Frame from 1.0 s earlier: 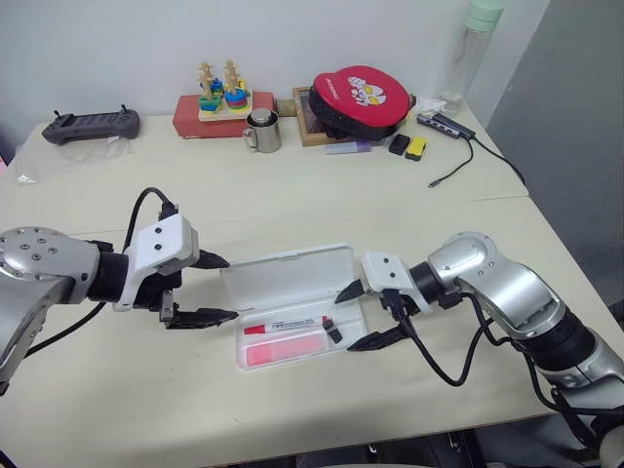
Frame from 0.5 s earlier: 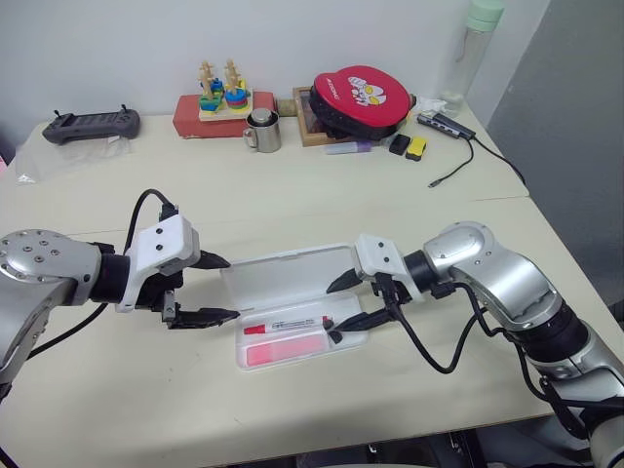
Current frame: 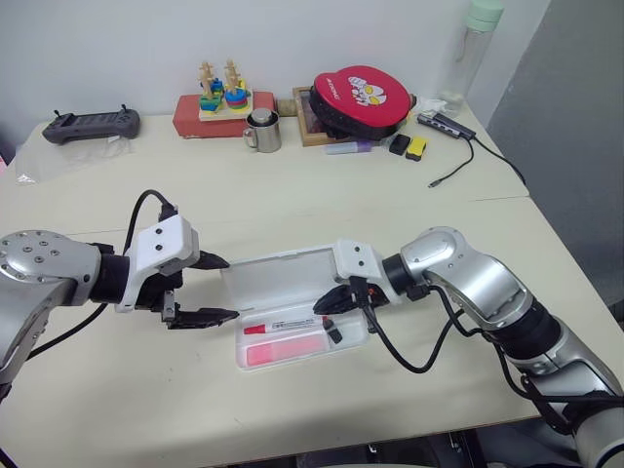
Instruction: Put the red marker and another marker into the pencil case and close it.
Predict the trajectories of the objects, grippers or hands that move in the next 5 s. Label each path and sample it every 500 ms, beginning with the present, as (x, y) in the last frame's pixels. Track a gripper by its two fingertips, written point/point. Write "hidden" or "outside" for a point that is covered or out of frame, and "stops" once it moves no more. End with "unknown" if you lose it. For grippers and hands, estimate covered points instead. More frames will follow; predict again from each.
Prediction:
translucent white pencil case: (295, 307) (295, 307) (297, 309) (297, 309) (297, 309) (297, 309) (297, 309) (297, 309) (297, 309) (298, 323) (299, 337)
small black USB drive: (332, 331) (332, 331) (343, 338) (345, 339) (345, 339) (347, 339) (352, 339) (352, 339) (352, 339) (352, 345) (352, 351)
left gripper: (229, 265)/(239, 314) (229, 266)/(239, 315) (227, 265)/(237, 313) (226, 264)/(238, 311) (228, 262)/(240, 309) (228, 262)/(240, 309) (225, 266)/(238, 313) (212, 279)/(227, 329) (200, 292)/(217, 342) (200, 284)/(219, 332) (201, 277)/(221, 323)
right gripper: (313, 309)/(315, 313) (321, 313)/(323, 317) (342, 319)/(344, 323) (353, 318)/(355, 322) (343, 324)/(345, 328) (343, 321)/(345, 325) (356, 318)/(358, 322) (355, 279)/(357, 283) (354, 248)/(356, 252) (343, 273)/(345, 277) (331, 298)/(333, 302)

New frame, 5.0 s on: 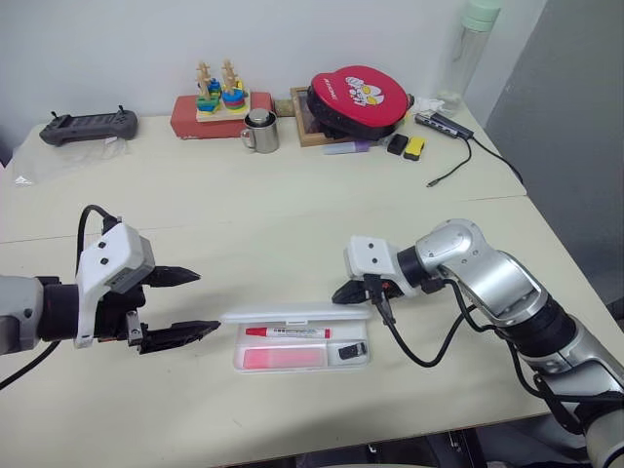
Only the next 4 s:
small black USB drive: (352, 351) (352, 355) (353, 361) (353, 367) hidden hidden hidden hidden hidden
left gripper: (201, 277)/(221, 323) (204, 286)/(220, 335) (206, 298)/(217, 351) (209, 311)/(214, 368) (208, 310)/(212, 367) (207, 310)/(211, 367) (179, 295)/(202, 322) (145, 278)/(190, 267) (110, 316)/(158, 294)
right gripper: (331, 298)/(333, 302) (324, 308)/(326, 312) (316, 317)/(318, 321) (309, 327)/(311, 331) (311, 333)/(313, 337) (313, 340)/(315, 344) (329, 305)/(330, 308) (347, 261)/(348, 264) (382, 256)/(383, 259)

